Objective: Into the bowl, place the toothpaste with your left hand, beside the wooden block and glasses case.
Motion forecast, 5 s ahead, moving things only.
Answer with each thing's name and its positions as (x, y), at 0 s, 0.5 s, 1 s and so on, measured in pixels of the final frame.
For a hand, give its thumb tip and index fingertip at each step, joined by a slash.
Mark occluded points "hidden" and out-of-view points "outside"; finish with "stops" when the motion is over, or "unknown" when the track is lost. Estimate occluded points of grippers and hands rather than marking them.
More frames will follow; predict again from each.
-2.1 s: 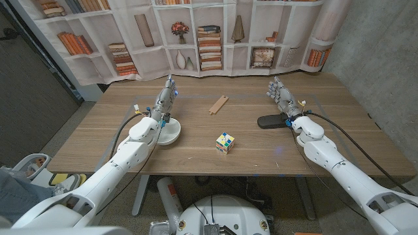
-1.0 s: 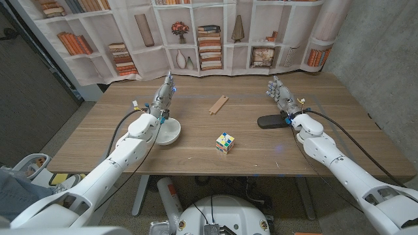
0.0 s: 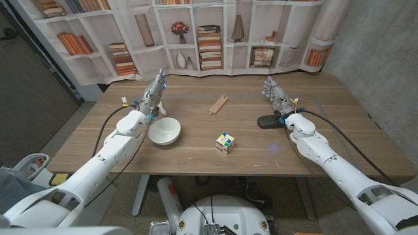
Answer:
left robot hand: (161, 69)/(164, 75) (157, 69)/(160, 74) (156, 70)/(159, 74) (157, 72)/(158, 76) (156, 74)/(153, 75) (155, 75)/(150, 74) (154, 77)/(147, 74) (154, 79)/(145, 74) (154, 81)/(144, 74) (156, 83)/(144, 74) (158, 86)/(144, 74)
right robot hand: (269, 76)/(265, 82) (267, 74)/(263, 81) (270, 71)/(266, 78) (274, 68)/(270, 73) (277, 66)/(273, 73) (279, 65)/(275, 74) (280, 64)/(275, 74) (280, 64)/(275, 73) stops

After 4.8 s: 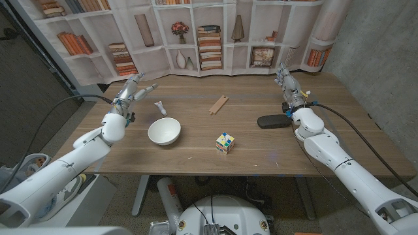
left robot hand: (158, 85)/(144, 74) (158, 87)/(144, 73) (156, 90)/(142, 75) (155, 93)/(143, 76) (156, 96)/(146, 77) (156, 98)/(147, 79) (155, 100)/(147, 81) (152, 103)/(144, 83) (151, 105)/(146, 84) (152, 106)/(149, 84) (153, 107)/(153, 85)
right robot hand: (281, 63)/(278, 72) (282, 62)/(278, 71) (283, 61)/(279, 69) (284, 60)/(280, 67) (285, 60)/(281, 66) (286, 59)/(282, 66) (287, 58)/(283, 65) (288, 57)/(283, 64) stops

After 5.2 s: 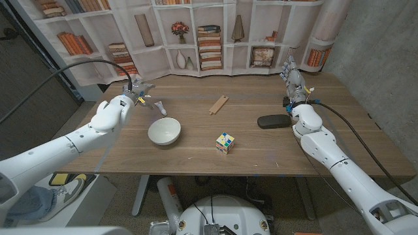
left robot hand: (153, 108)/(154, 86) (153, 109)/(157, 89) (156, 111)/(161, 92) (159, 113)/(166, 95) (161, 115)/(167, 100) (161, 116)/(169, 104) stops
right robot hand: (291, 55)/(285, 63) (292, 57)/(286, 64) (293, 57)/(287, 64) (295, 58)/(288, 65) (297, 59)/(290, 66) (298, 60)/(291, 67) (298, 61)/(291, 68) stops

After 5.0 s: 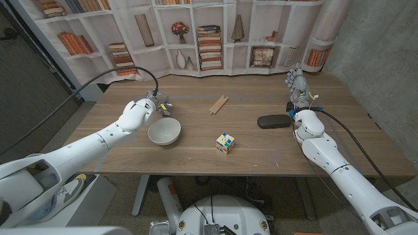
small white toothpaste tube: (163, 108) (163, 107) (162, 104) (161, 100) (160, 96) stops
left robot hand: (164, 114)/(171, 106) (163, 112)/(169, 103) (162, 108)/(167, 100) (161, 105)/(165, 97) (161, 101)/(163, 93) (160, 98)/(162, 91) (159, 96)/(161, 89) (160, 97)/(161, 89) (160, 97)/(161, 90) (162, 97)/(161, 90) (164, 96)/(162, 90)

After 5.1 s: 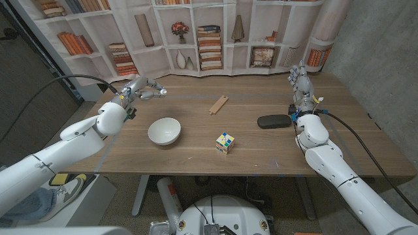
small white toothpaste tube: (161, 93) (162, 95) (164, 98) (166, 100) (167, 102) (167, 104) (167, 107) (167, 110) (167, 114) (166, 117) (165, 119)
left robot hand: (164, 95)/(162, 89) (165, 97)/(163, 91) (166, 100)/(165, 94) (167, 102)/(167, 96) (168, 104)/(167, 97) (168, 106)/(166, 99) (168, 108)/(166, 102) (167, 111)/(166, 104) (167, 115)/(166, 108) (165, 118)/(164, 111) (164, 120)/(162, 113)

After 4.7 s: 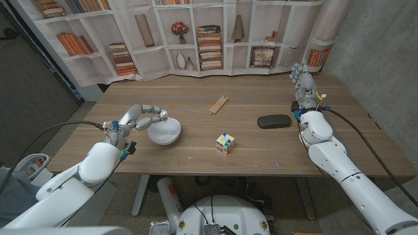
small white toothpaste tube: (165, 118) (165, 120) (167, 122) (168, 124) (168, 126) (168, 128) (168, 128) (167, 128) (166, 129) (167, 132) (167, 135)
left robot hand: (165, 119)/(163, 112) (164, 120)/(162, 114) (166, 122)/(165, 116) (167, 124)/(165, 118) (167, 126)/(165, 120) stops

